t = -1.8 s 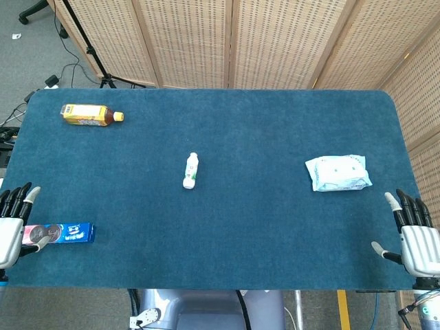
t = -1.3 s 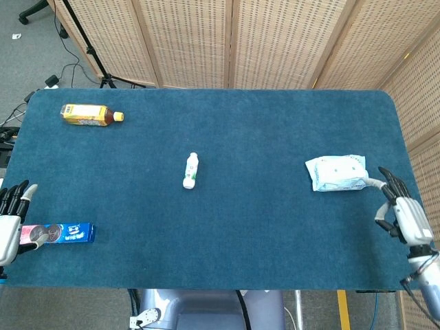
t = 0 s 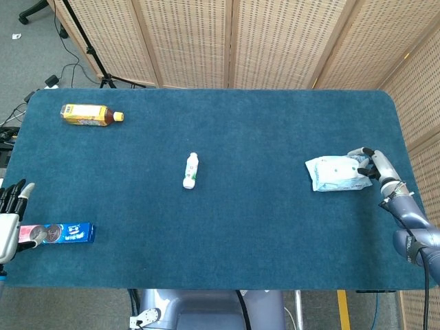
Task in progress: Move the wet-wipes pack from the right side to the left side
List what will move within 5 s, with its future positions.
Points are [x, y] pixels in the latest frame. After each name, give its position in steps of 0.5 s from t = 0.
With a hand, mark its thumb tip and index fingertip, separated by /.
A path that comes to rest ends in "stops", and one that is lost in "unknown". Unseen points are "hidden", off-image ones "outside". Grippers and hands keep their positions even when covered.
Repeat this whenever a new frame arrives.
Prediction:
light blue wet-wipes pack: [338, 173] [324, 186] [294, 211] [269, 223] [235, 239] [217, 248] [212, 251] stops
left robot hand: [45, 234]/[34, 184] [44, 234]/[32, 184] [45, 234]/[33, 185] [45, 234]/[33, 184] [46, 234]/[34, 185] [46, 235]/[36, 185] [66, 235]/[68, 190] [111, 247]/[139, 216] [168, 266]/[210, 251] [216, 274]/[249, 270] [231, 273]/[262, 270]
right robot hand: [367, 161]/[348, 154] [350, 174]/[330, 169] [325, 199]/[303, 195] [300, 212]/[278, 210] [267, 225]/[244, 224] [247, 229]/[225, 229] [277, 212]/[262, 194] [341, 213]/[348, 177] [387, 225]/[413, 183] [395, 222]/[424, 181] [393, 222]/[422, 180]

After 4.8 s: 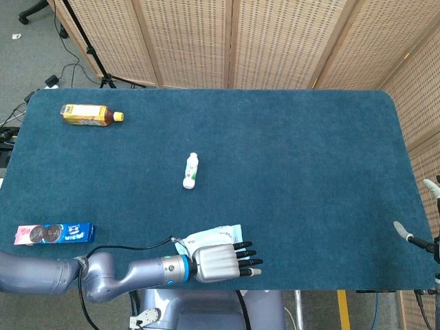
light blue wet-wipes pack: [212, 251] [212, 251] [207, 246] [187, 228] [165, 215] [150, 212] [131, 205] [102, 189] [77, 185] [64, 187] [59, 188]
left robot hand: [230, 274]/[261, 272] [231, 272]/[258, 268] [220, 267]/[238, 262] [201, 250]/[216, 243] [179, 233]/[195, 225] [164, 232]/[179, 223] [143, 223]/[159, 214] [117, 201]/[132, 192] [92, 195]/[107, 181] [77, 190]/[94, 157] [61, 199]/[59, 152]
right robot hand: [394, 222]/[423, 180] [393, 223]/[422, 181] [392, 223]/[421, 181] [390, 223]/[418, 181] [387, 223]/[415, 181] [386, 223]/[415, 181] [385, 223]/[412, 180] [383, 224]/[410, 181] [382, 224]/[409, 181] [378, 227]/[403, 182] [373, 230]/[395, 183]

